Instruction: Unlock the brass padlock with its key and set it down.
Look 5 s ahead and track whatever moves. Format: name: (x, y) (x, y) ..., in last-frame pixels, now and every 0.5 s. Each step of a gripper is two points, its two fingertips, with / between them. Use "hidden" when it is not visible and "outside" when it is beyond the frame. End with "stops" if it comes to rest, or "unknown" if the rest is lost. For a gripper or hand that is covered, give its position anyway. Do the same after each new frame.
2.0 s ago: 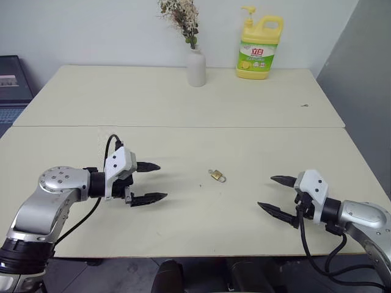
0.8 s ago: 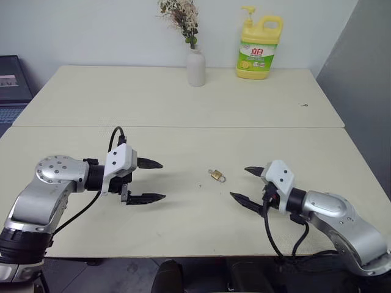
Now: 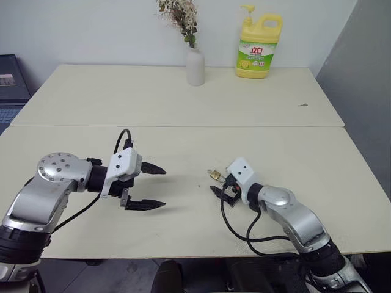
brass padlock: (218, 176) (218, 176) (216, 176) (222, 157) (217, 154) (211, 154) (209, 154) (208, 154) (209, 154) stops
small silver key: (211, 172) (211, 172) (208, 173) (212, 155) (206, 153) (200, 153) (198, 153) (197, 153) hidden (199, 153) (200, 152)
left gripper: (167, 173)/(166, 204) (169, 172)/(168, 203) (169, 173)/(169, 204) (169, 157)/(174, 184) (179, 144)/(187, 170) (187, 140)/(195, 165) (193, 140)/(200, 163) (198, 144)/(202, 160) (200, 152)/(202, 156) stops
right gripper: (226, 168)/(209, 186) (221, 167)/(205, 183) (214, 171)/(208, 178) (216, 151)/(214, 160) (210, 147)/(209, 157) (204, 146)/(204, 157) stops

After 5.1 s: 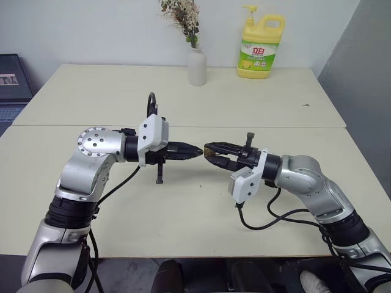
brass padlock: (211, 153) (211, 153) (210, 153) (210, 154) (210, 154) (210, 153) (210, 152) (211, 150) (213, 144) (214, 141) (213, 145)
left gripper: (203, 151)/(203, 153) (202, 149)/(202, 155) (200, 147)/(201, 157) (198, 146)/(202, 162) (204, 144)/(208, 159) (207, 146)/(212, 155) (208, 147)/(212, 152) (207, 146)/(209, 150) (209, 139)/(211, 144) (211, 136)/(213, 142) (211, 141)/(212, 146)
right gripper: (204, 145)/(204, 156) (204, 145)/(204, 157) (203, 145)/(203, 157) (202, 146)/(202, 157) (202, 146)/(203, 157) (203, 146)/(203, 158) (212, 145)/(211, 161) (227, 143)/(224, 166) (230, 136)/(225, 154) (216, 144)/(217, 146) (218, 139)/(218, 141)

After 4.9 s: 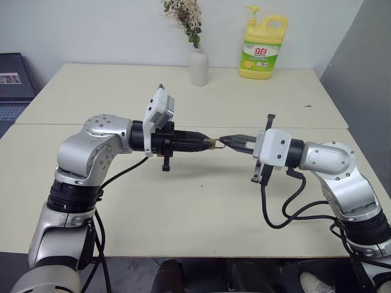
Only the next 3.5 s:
brass padlock: (213, 144) (213, 150) (213, 154) (213, 155) (209, 158) (200, 169) (197, 178) (195, 179)
left gripper: (211, 140)/(212, 145) (211, 145)/(211, 151) (211, 148)/(212, 154) (211, 148)/(212, 154) (206, 152)/(208, 156) (198, 163)/(200, 167) (194, 172)/(199, 178) (192, 172)/(199, 181)
right gripper: (219, 137)/(219, 140) (218, 143)/(218, 145) (216, 150)/(216, 152) (221, 158)/(221, 160) (231, 161)/(230, 174) (236, 158)/(233, 190) (234, 162)/(232, 199) (234, 164)/(232, 200)

